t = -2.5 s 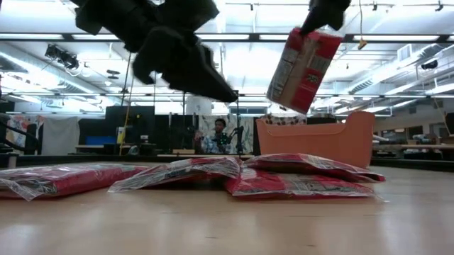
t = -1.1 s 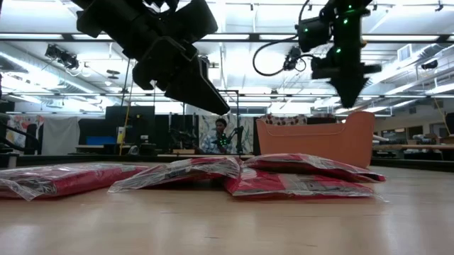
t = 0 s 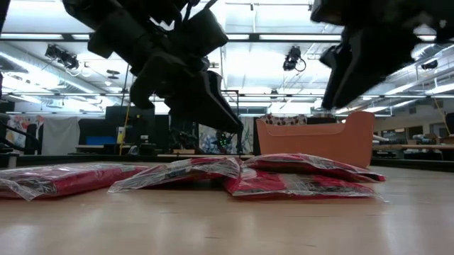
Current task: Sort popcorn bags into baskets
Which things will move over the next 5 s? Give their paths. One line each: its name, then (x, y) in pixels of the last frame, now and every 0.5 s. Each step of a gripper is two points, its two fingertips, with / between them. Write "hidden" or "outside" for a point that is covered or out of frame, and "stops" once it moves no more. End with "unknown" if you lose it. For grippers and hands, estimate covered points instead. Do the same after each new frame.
red popcorn bag: (311, 167) (311, 167) (311, 167) (299, 166) (280, 165) (261, 164) (261, 164) (258, 160) (261, 151) (268, 134) (288, 115)
red popcorn bag: (62, 180) (62, 180) (62, 180) (60, 180) (55, 179) (51, 179) (51, 179) (47, 179) stops
red popcorn bag: (179, 174) (179, 174) (179, 174) (175, 173) (169, 173) (163, 172) (162, 172) (151, 172) (148, 173) stops
red popcorn bag: (298, 185) (298, 185) (298, 185) (290, 184) (278, 183) (265, 182) (264, 182) (233, 182) stops
robot's left gripper: (241, 128)/(237, 131) (240, 130)/(238, 133) (258, 108)/(256, 112) (259, 112)/(257, 113) (252, 117)/(249, 117) (239, 133)/(235, 133) (211, 154)/(207, 158) (224, 160)/(220, 164) (225, 161)/(222, 165) (228, 134)/(225, 138) (224, 134)/(220, 138)
robot's right gripper: (336, 107)/(326, 108) (351, 136)/(314, 130) (378, 149)/(343, 132) (382, 178)/(354, 151) (336, 186)/(313, 157) (309, 183)/(294, 166) (313, 181)/(299, 164) (281, 163)/(272, 148) (263, 140)/(261, 133) (255, 125)/(255, 124) (290, 64)/(290, 63)

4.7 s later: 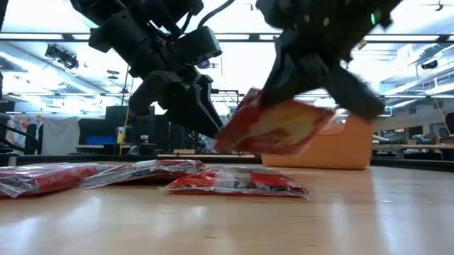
red popcorn bag: (273, 125) (299, 107) (323, 98) hidden hidden hidden hidden hidden hidden hidden hidden
red popcorn bag: (44, 179) (44, 179) (44, 179) (44, 179) (44, 179) (44, 179) (44, 179) (44, 179) (45, 179) (50, 176) (54, 173)
robot's left gripper: (224, 133)/(221, 137) (224, 133)/(221, 137) (212, 141)/(208, 146) (212, 141)/(208, 146) (211, 142)/(207, 146) (231, 126)/(228, 127) (142, 138)/(136, 135) (51, 116)/(41, 105) (28, 89)/outside (20, 83)/outside outside
robot's right gripper: (263, 102)/(263, 102) (291, 65)/(291, 65) (300, 86)/(300, 86) (302, 125)/(303, 121) (289, 89)/(292, 86) (297, 106)/(297, 104) (273, 99)/(274, 96) (267, 90)/(269, 87) (260, 83)/(261, 81) (259, 79)/(261, 78) (258, 79)/(259, 78)

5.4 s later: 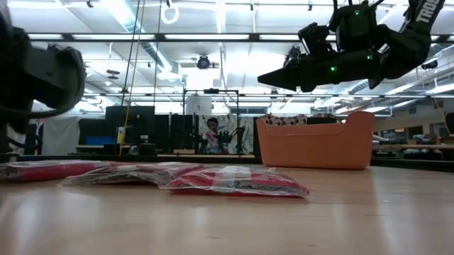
red popcorn bag: (58, 171) (58, 171) (58, 171) (51, 169) (57, 148) (136, 104) (198, 78) (221, 83) (235, 96) (271, 84) (288, 91)
robot's left gripper: (19, 136)/outside (70, 126)/(73, 136) (61, 159)/(66, 182) (29, 173)/(27, 182) (38, 138)/(38, 139) (118, 83)/(118, 83) (185, 57)/(185, 57) (211, 45)/(211, 45) (205, 39)/(207, 40) (173, 41)/(175, 40) (165, 40)/(165, 38)
robot's right gripper: (258, 78)/(259, 77) (258, 81)/(259, 80) (258, 80)/(259, 80) (258, 79)/(259, 79) (257, 65)/(255, 64) (260, 46)/(254, 46) (267, 46)/(256, 45) (262, 63)/(257, 61) (260, 85)/(260, 84) (295, 71)/(296, 69) (304, 76)/(304, 74)

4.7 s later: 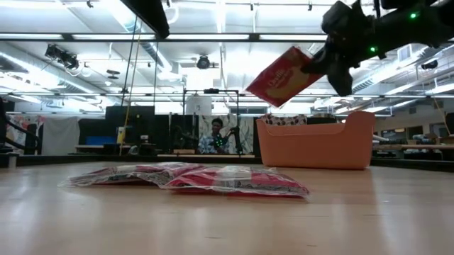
red popcorn bag: (285, 77) (290, 100) (302, 118) (315, 122) (319, 121) (322, 126) (318, 133) stops
robot's left gripper: (167, 38)/(167, 36) (167, 40)/(167, 39) (167, 40)/(167, 39) (167, 40)/(167, 38) (168, 40)/(167, 39) (167, 40)/(167, 39) (176, 53)/(174, 55) (167, 112)/(150, 115) (123, 163)/(96, 170) (66, 160)/(27, 163) (102, 144)/(77, 155)
robot's right gripper: (302, 69)/(303, 67) (304, 89)/(304, 88) (309, 103)/(309, 100) (327, 114)/(328, 108) (326, 108)/(328, 104) (353, 110)/(357, 108) (341, 87)/(346, 87) (301, 70)/(301, 73) (318, 78)/(317, 84) (320, 70)/(318, 76) (294, 74)/(293, 77)

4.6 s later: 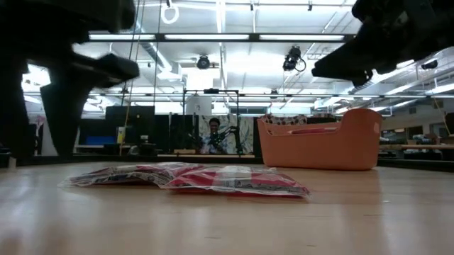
red popcorn bag: (136, 174) (136, 174) (137, 174) (140, 173) (143, 171) (151, 163) (165, 144) (180, 126) (213, 112) (251, 99) (288, 86)
robot's left gripper: (61, 158)/(21, 162) (113, 140)/(92, 150) (142, 168)/(127, 183) (154, 158)/(134, 184) (148, 176)/(138, 189) (134, 173)/(133, 175) (155, 119)/(155, 119) (190, 82)/(189, 81) (187, 78)/(182, 76) (171, 84)/(164, 78) (169, 89)/(162, 87)
robot's right gripper: (315, 67)/(312, 73) (291, 75)/(290, 77) (283, 74)/(283, 76) (284, 77)/(284, 79) (277, 84)/(276, 87) (247, 104)/(244, 100) (217, 129)/(215, 114) (204, 123)/(203, 112) (229, 121)/(228, 119) (269, 45)/(269, 44) (289, 80)/(290, 79)

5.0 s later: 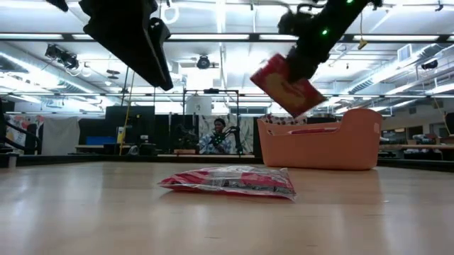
red popcorn bag: (288, 86) (301, 110) (312, 129) stops
red popcorn bag: (230, 182) (230, 182) (230, 182) (230, 182) (230, 182) (234, 179) (235, 173) (230, 171) (234, 171) (239, 171) (242, 171)
robot's left gripper: (169, 89)/(162, 87) (169, 89)/(162, 88) (194, 75)/(190, 71) (195, 83)/(193, 75) (225, 96)/(223, 90) (235, 165)/(233, 170) (229, 160)/(230, 166) (203, 149)/(200, 153) (198, 150)/(188, 158) (217, 162)/(204, 173) (225, 161)/(210, 172)
robot's right gripper: (289, 80)/(290, 79) (308, 124)/(310, 122) (306, 124)/(311, 120) (297, 92)/(303, 91) (283, 94)/(285, 92) (297, 84)/(296, 86) (316, 115)/(308, 114) (283, 142)/(279, 131) (271, 164)/(271, 158) (280, 174)/(279, 170) (282, 178)/(281, 176)

